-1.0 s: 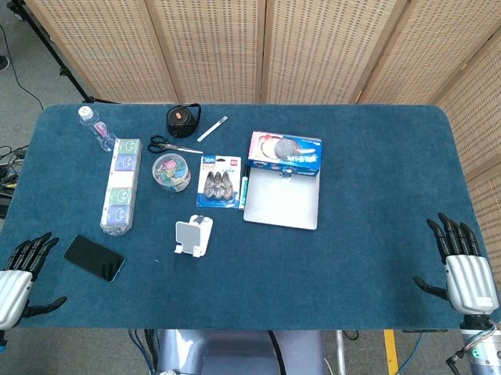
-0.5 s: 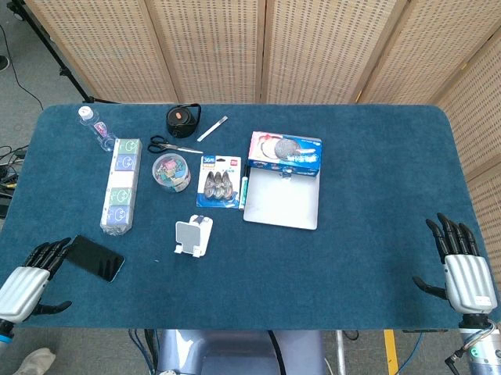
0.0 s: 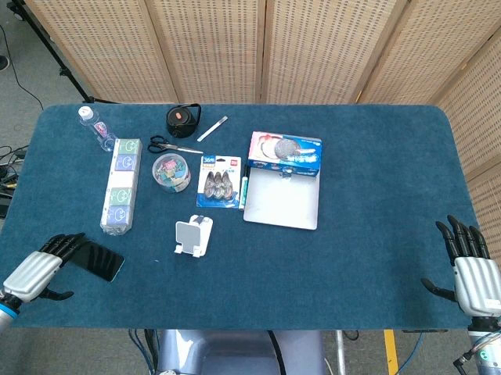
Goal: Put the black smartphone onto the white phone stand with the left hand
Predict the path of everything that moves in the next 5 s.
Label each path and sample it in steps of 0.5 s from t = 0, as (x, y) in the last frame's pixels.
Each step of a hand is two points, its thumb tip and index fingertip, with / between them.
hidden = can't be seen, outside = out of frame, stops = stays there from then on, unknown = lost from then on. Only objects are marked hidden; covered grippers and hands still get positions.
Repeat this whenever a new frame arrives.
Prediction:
black smartphone: (94, 259) (94, 259) (94, 259) (93, 263) (92, 262) (97, 244) (126, 219) (169, 222) (181, 224) (188, 227) (191, 228)
left robot hand: (74, 293)/(87, 238) (84, 285)/(97, 232) (91, 283)/(109, 235) (93, 283)/(112, 241) (94, 280)/(110, 249) (99, 261)/(111, 231) (125, 230)/(133, 203) (160, 228)/(182, 212) (164, 229)/(197, 220) (167, 232)/(205, 223) (169, 232)/(208, 224)

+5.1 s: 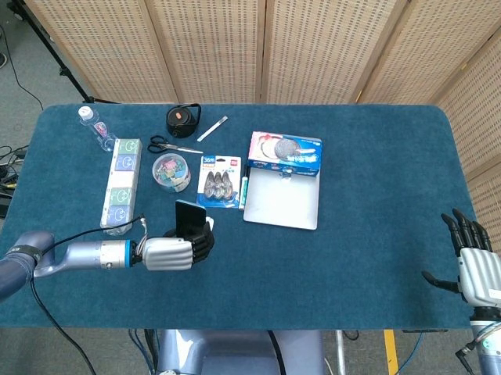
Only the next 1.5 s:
left robot hand: (170, 232)/(208, 224) (168, 234)/(207, 226) (166, 232)/(214, 227) (157, 222)/(186, 208)

